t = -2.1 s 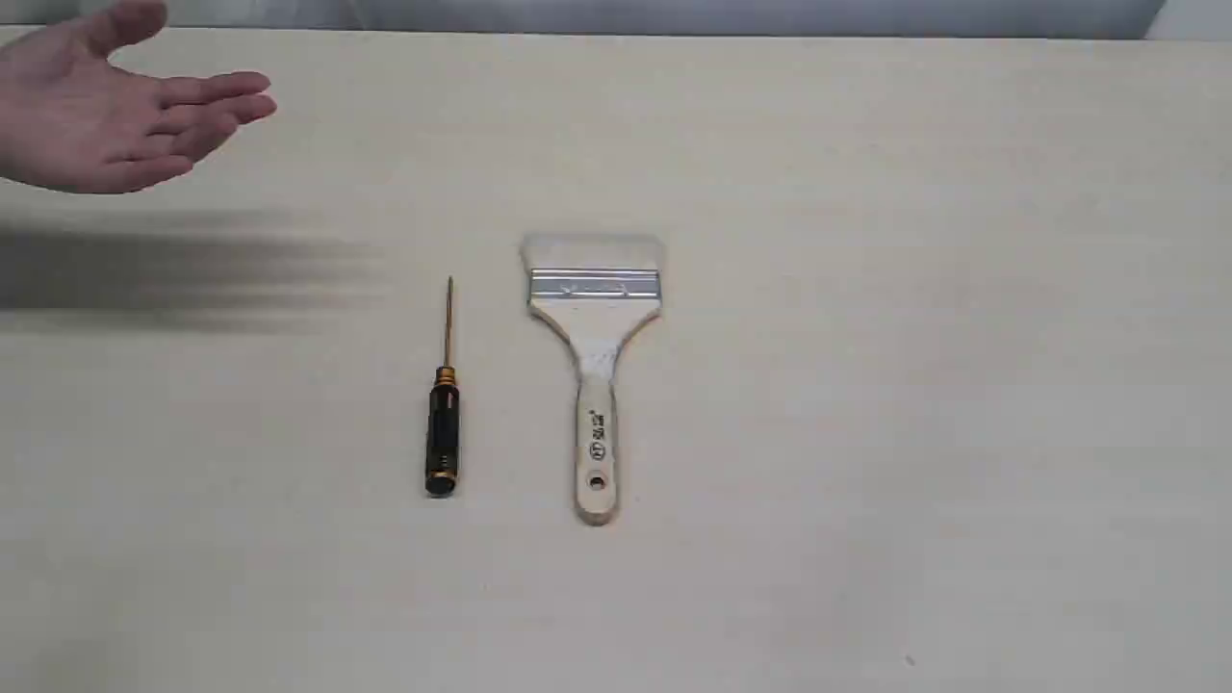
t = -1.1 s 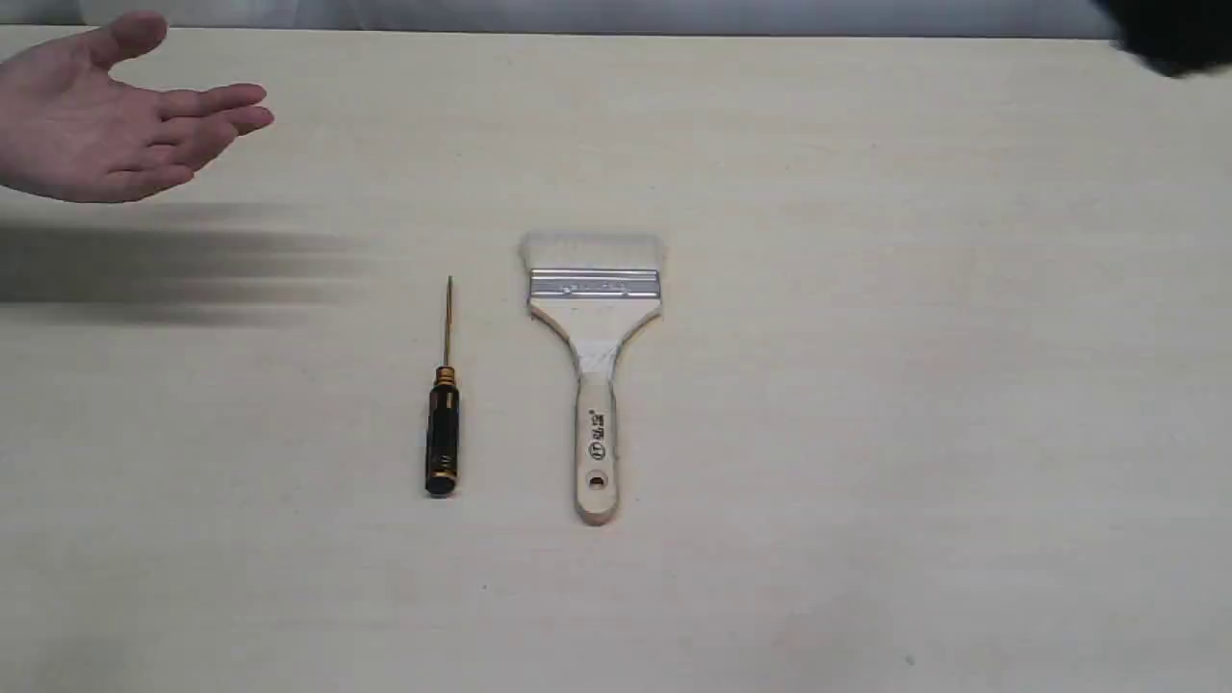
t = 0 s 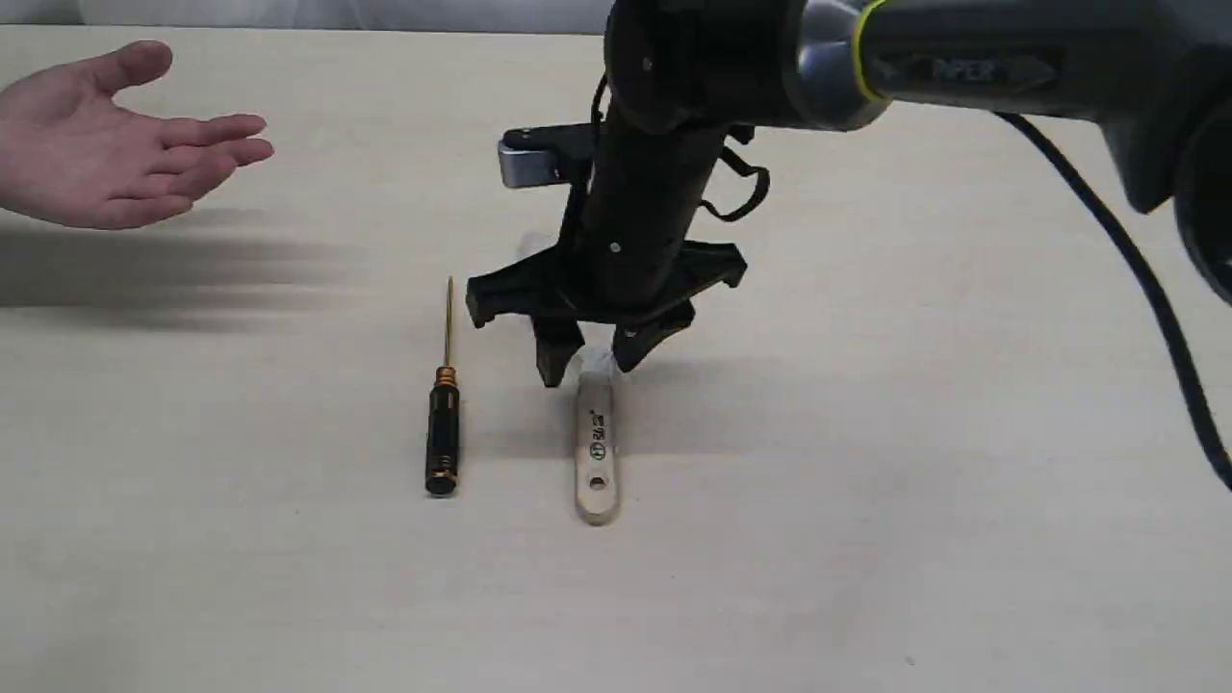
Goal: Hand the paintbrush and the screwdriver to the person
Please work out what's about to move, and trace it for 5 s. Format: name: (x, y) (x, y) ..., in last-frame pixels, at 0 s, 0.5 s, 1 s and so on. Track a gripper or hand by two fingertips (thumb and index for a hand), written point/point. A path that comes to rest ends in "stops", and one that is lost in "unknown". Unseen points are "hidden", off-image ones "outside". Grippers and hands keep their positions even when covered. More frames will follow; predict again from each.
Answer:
wide wooden paintbrush: (595, 366) (595, 366) (598, 364) (588, 354) (526, 337) (346, 288) (165, 239) hidden hidden hidden hidden
black and gold screwdriver: (445, 398) (445, 398) (445, 398) (445, 398) (444, 398) (444, 398) (443, 397) (443, 397) (443, 397) (429, 406) (305, 310)
human hand: (169, 56)/(264, 123) (179, 65)/(273, 138) (198, 61)/(292, 140) (230, 61)/(321, 146) (230, 75)/(311, 158) (213, 82)/(268, 177) (196, 89)/(224, 196) (66, 105)/(67, 197) (14, 79)/(83, 161) (213, 15)/(324, 75) (246, 34)/(362, 119)
robot's right gripper: (544, 377)/(621, 363) (549, 383)/(623, 373) (580, 390)/(648, 376) (582, 378)/(631, 367) (496, 313)/(547, 294) (182, 107)/(252, 89) (245, 223)/(319, 184) (342, 221)/(418, 178) (379, 363)/(446, 322) (412, 446)/(463, 415) (335, 379)/(366, 358)

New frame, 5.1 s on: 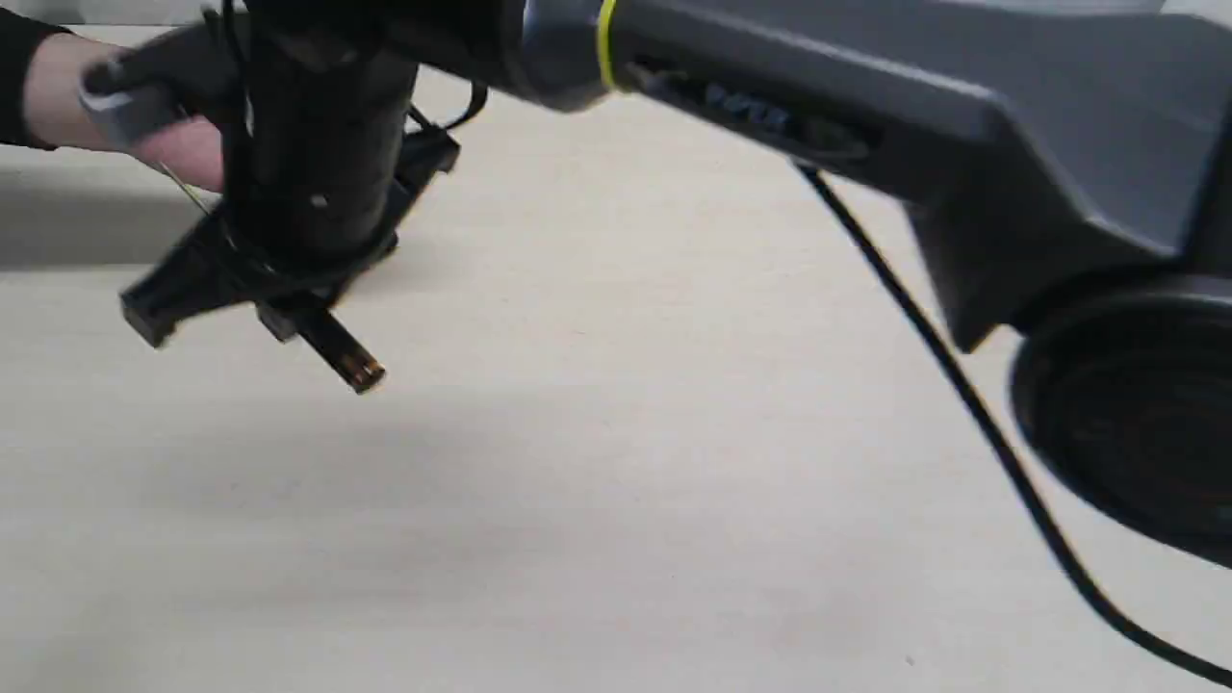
black and gold screwdriver: (275, 285) (225, 129) (241, 187) hidden hidden hidden hidden hidden hidden hidden hidden
human hand: (241, 42)/(356, 135) (260, 81)/(375, 187) (266, 112)/(354, 204) outside outside outside outside outside outside outside outside
robot's right gripper: (266, 316)/(300, 295) (207, 168)/(244, 149) (281, 86)/(296, 79) outside outside outside outside outside outside outside outside

